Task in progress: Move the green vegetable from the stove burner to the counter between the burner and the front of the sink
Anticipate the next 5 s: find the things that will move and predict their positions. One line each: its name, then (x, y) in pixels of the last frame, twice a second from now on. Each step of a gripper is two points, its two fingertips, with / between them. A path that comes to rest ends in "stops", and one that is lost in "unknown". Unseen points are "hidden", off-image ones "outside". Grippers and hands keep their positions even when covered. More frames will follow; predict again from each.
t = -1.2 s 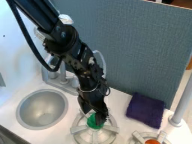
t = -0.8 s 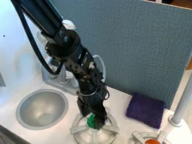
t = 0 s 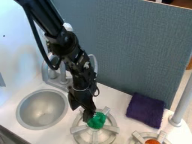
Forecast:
green toy vegetable: (97, 121) (97, 121) (97, 121) (97, 121) (97, 121) (97, 121) (85, 112) (68, 112) (61, 119) (57, 126) (58, 129)
black robot gripper: (73, 110)/(85, 122) (74, 113)/(85, 126) (75, 116)/(85, 128) (78, 118)/(87, 129) (82, 122)/(89, 129) (85, 124)/(90, 130) (73, 115)/(79, 120) (57, 115)/(63, 119) (50, 122)/(56, 126) (46, 129)/(52, 133) (47, 130)/(54, 136)

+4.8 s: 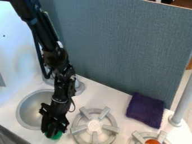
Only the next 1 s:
green toy vegetable: (54, 131) (59, 129) (59, 129)
black robot gripper: (44, 133)/(49, 138) (49, 123)/(59, 132) (63, 117)/(75, 129)

